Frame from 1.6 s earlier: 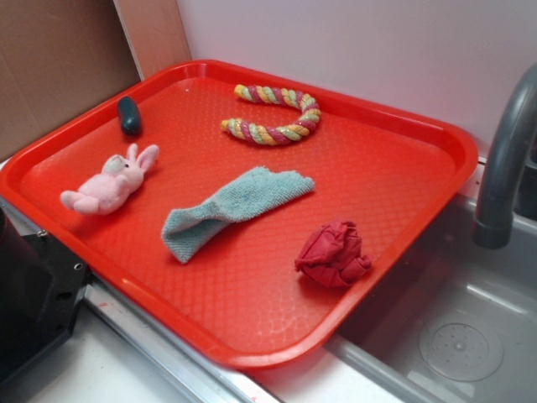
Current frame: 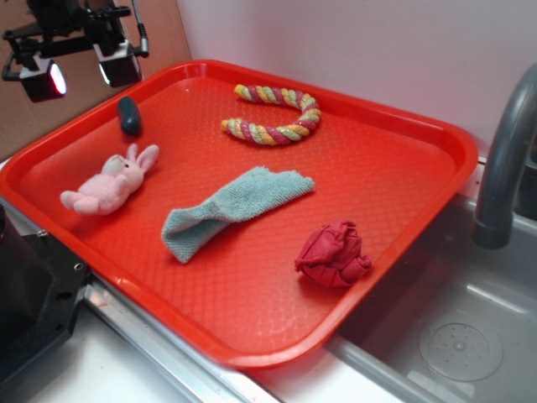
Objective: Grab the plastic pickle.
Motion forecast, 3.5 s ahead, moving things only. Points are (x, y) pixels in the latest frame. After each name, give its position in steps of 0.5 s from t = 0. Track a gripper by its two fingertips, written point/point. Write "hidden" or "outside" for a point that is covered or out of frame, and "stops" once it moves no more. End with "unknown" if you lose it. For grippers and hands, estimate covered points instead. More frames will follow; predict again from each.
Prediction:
dark green plastic pickle: (129, 116) (129, 116) (129, 116) (129, 116) (138, 114) (141, 113) (122, 107) (87, 95)
pink plush bunny: (111, 183) (111, 183) (111, 183) (111, 183) (111, 183) (111, 183) (112, 187) (116, 196)
robot's right gripper: (62, 92)/(123, 79) (88, 103)/(145, 90) (98, 122)/(152, 111) (108, 135)/(162, 127) (123, 133)/(160, 127) (125, 133)/(158, 128) (116, 141)/(150, 138) (83, 89)/(116, 91)

